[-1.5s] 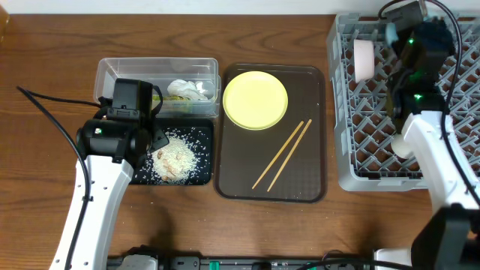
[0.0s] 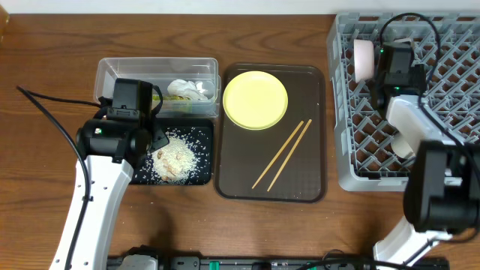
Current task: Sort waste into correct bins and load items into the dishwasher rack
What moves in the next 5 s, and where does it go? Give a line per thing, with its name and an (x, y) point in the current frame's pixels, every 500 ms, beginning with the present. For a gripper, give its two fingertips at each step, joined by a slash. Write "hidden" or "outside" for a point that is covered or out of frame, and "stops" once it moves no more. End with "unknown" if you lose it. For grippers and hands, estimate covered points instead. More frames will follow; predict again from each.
wooden chopstick: (289, 155) (289, 155) (289, 155) (291, 157) (294, 160) (315, 148) (336, 137) (353, 127) stops
wooden chopstick: (277, 155) (277, 155) (277, 155) (275, 155) (273, 155) (273, 155) (273, 155) (273, 155) (273, 155) (277, 157) (294, 147)
robot's right gripper: (403, 75)/(425, 73) (345, 85)/(364, 83) (293, 139)/(308, 139) (284, 153)/(297, 154) (295, 156)/(295, 156) (329, 121)/(329, 121) (358, 117)/(358, 117) (348, 108)/(361, 108) (283, 120)/(297, 118) (271, 152)/(281, 151) (285, 153)/(285, 153)

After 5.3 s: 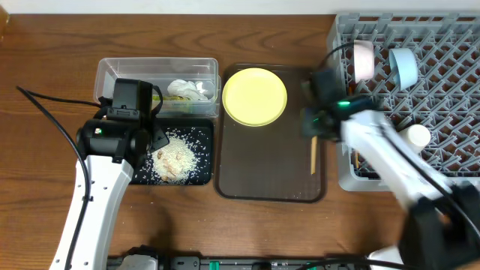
wooden chopstick: (314, 130) (372, 105) (357, 111) hidden hidden hidden hidden hidden hidden hidden hidden
yellow plate: (254, 97) (254, 97) (254, 97) (254, 97) (255, 98) (252, 116) (294, 93) (400, 74) (393, 88) (385, 101) (385, 103)
robot's left gripper: (132, 148)/(154, 135) (132, 148)/(154, 135) (132, 148)/(154, 135) (132, 148)/(154, 135) (132, 148)/(154, 135) (132, 148)/(154, 135) (132, 148)/(154, 135) (132, 148)/(154, 135) (132, 148)/(154, 135) (132, 148)/(154, 135) (148, 147)/(171, 140)
robot's right gripper: (320, 122)/(320, 122) (370, 104)/(370, 104) (351, 101)/(367, 100) (301, 85)/(317, 81) (276, 108)/(290, 107) (284, 113)/(284, 113) (335, 86)/(335, 86) (449, 72)/(449, 72) (444, 90)/(444, 90) (395, 89)/(424, 87) (346, 95)/(384, 93)

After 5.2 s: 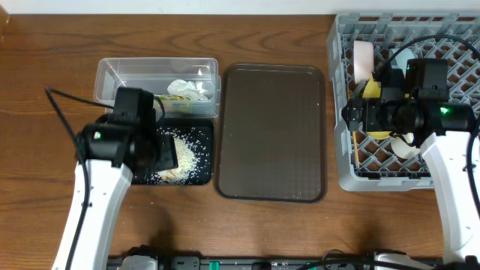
robot's left gripper: (147, 164)/(172, 158) (135, 178)/(169, 172) (133, 179)/(169, 174) (132, 179)/(171, 173) (131, 179)/(171, 173) (131, 179)/(171, 173) (131, 179)/(171, 173) (131, 179)/(171, 173) (120, 174)/(159, 165) (119, 152)/(156, 145) (131, 155)/(168, 152)
robot's right gripper: (343, 113)/(381, 112) (354, 141)/(397, 138) (350, 178)/(390, 176) (351, 177)/(392, 175) (353, 147)/(400, 139) (341, 157)/(382, 149) stops

